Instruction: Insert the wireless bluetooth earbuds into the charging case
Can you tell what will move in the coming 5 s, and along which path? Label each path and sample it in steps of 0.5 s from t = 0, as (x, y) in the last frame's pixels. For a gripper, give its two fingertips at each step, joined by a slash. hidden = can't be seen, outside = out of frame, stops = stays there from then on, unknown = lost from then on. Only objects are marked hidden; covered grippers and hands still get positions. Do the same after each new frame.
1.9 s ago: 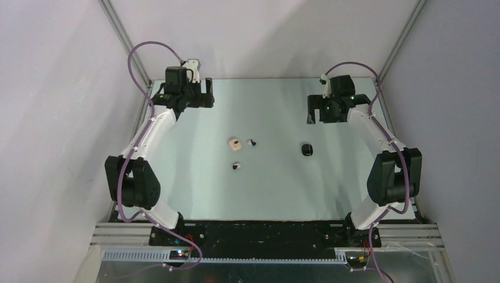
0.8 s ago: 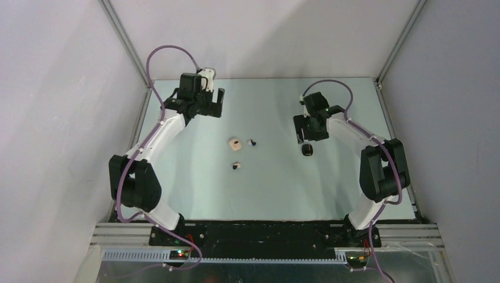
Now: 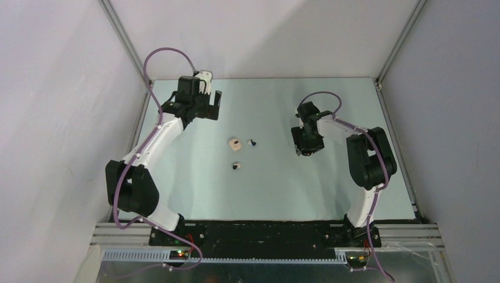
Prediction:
black charging case: (307, 149) (307, 149) (307, 149) (307, 149) (307, 149) (307, 149) (300, 132) (278, 104) (255, 77) (254, 81) (256, 91)
robot's left gripper: (195, 107)/(217, 111) (195, 107)/(217, 111) (196, 107)/(217, 111) (196, 108)/(217, 112) (196, 108)/(217, 112) (197, 108)/(218, 112) (208, 100)/(228, 105) (235, 67)/(247, 72) (248, 73)/(255, 78) (252, 80)/(256, 83) (256, 88)/(257, 89)
robot's right gripper: (299, 154)/(313, 152) (300, 151)/(312, 149) (302, 151)/(315, 149) (302, 152)/(315, 150) (303, 154)/(314, 152) (304, 154)/(313, 152) (299, 140)/(307, 136) (270, 90)/(279, 84) (253, 83)/(261, 74) (250, 89)/(258, 79) (255, 103)/(268, 84)

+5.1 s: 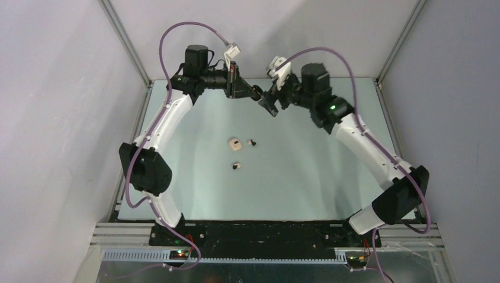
black charging case: (256, 92) (244, 121) (245, 133) (245, 129) (246, 129) (246, 130) (248, 135) (252, 131) stops
robot's left gripper: (256, 92)/(257, 94) (243, 121)/(243, 124) (244, 133)/(244, 136) (245, 130)/(245, 133) (245, 130)/(245, 133) (246, 129)/(246, 133) (241, 120)/(245, 138) (247, 127)/(248, 140) (250, 130)/(250, 141) (251, 129)/(251, 139) (251, 131)/(252, 136)
robot's right gripper: (259, 102)/(272, 83) (277, 125)/(281, 106) (268, 132)/(267, 114) (254, 133)/(254, 121) (250, 135)/(250, 125) (248, 135)/(248, 127) (254, 138)/(254, 137) (259, 132)/(259, 130) (256, 133)/(257, 130) stops

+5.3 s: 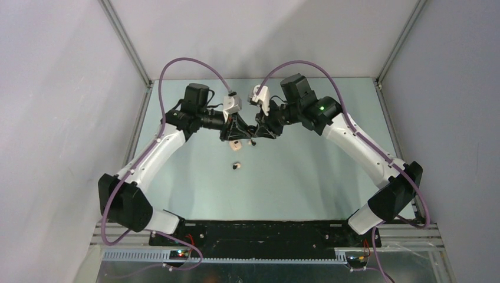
black charging case: (252, 131) (253, 129) (255, 125) (256, 125) (256, 119) (256, 119) (252, 123) (246, 129) (240, 135) stops
robot's left gripper: (252, 132)/(252, 137) (253, 131)/(253, 135) (254, 128)/(254, 132) (254, 130)/(253, 134) (253, 123)/(253, 127) (254, 124)/(253, 128) (251, 125)/(251, 129) (240, 137)/(240, 141) stops
robot's right gripper: (255, 135)/(256, 128) (256, 132)/(259, 123) (259, 129)/(261, 120) (264, 117)/(268, 109) (271, 120)/(274, 114) (263, 123)/(265, 118) (264, 124)/(266, 115) (261, 134)/(263, 122) (242, 136)/(244, 124) (241, 125)/(244, 115) (242, 123)/(245, 113)

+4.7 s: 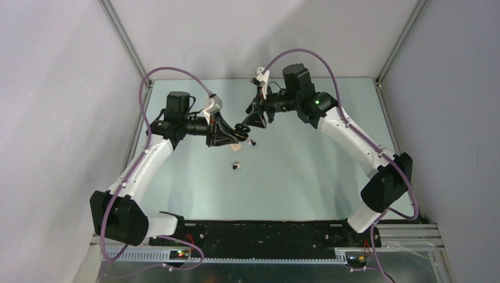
black charging case: (241, 131) (239, 133) (228, 134) (220, 135) (218, 136) (215, 133) stops
black earbud: (253, 143) (253, 143) (253, 143) (253, 143) (253, 143) (253, 143) (253, 143) (253, 143) (259, 143) (285, 164) (287, 171)
robot's left gripper: (239, 137)/(239, 140) (237, 137)/(237, 141) (223, 137)/(224, 141) (218, 140)/(220, 143) (217, 141)/(219, 144) (214, 139)/(215, 141) stops
robot's right gripper: (242, 123)/(245, 112) (247, 119)/(250, 109) (259, 133)/(259, 127) (252, 147)/(252, 144) (254, 145)/(253, 139) (255, 148)/(254, 142) (253, 146)/(252, 141) (251, 144)/(251, 142) (258, 141)/(259, 139) (284, 164)/(285, 164) (285, 170)/(287, 171)

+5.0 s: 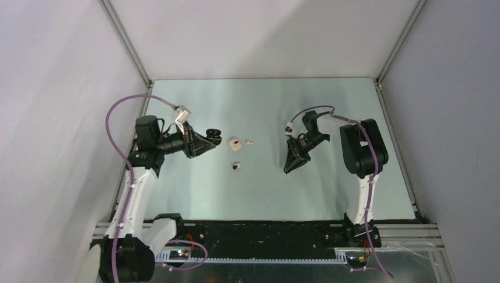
robot's right gripper: (285, 170)/(287, 171) (289, 171)/(290, 172) (290, 171)/(292, 172) (294, 159)/(299, 160) (293, 157)/(293, 151) (294, 167)/(290, 161) (298, 172)/(294, 167) (296, 173)/(293, 169) stops

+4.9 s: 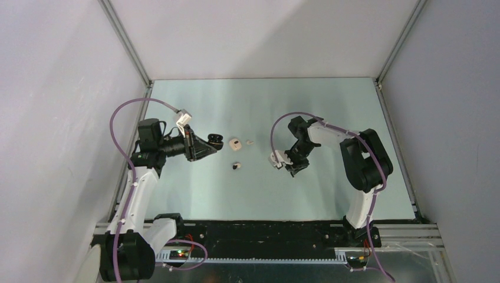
black charging case: (215, 141) (215, 141) (230, 121) (239, 119) (243, 126) stops
robot's left gripper: (214, 147)/(216, 149) (214, 147)/(216, 149) (231, 133)/(233, 135) (245, 122)/(247, 125) (246, 131)/(247, 136) stops
robot's right gripper: (293, 174)/(290, 171) (292, 173)/(291, 171) (285, 130)/(285, 127) (262, 107)/(264, 104) (252, 115)/(253, 112) (243, 124)/(244, 121) (239, 123)/(240, 120) stops

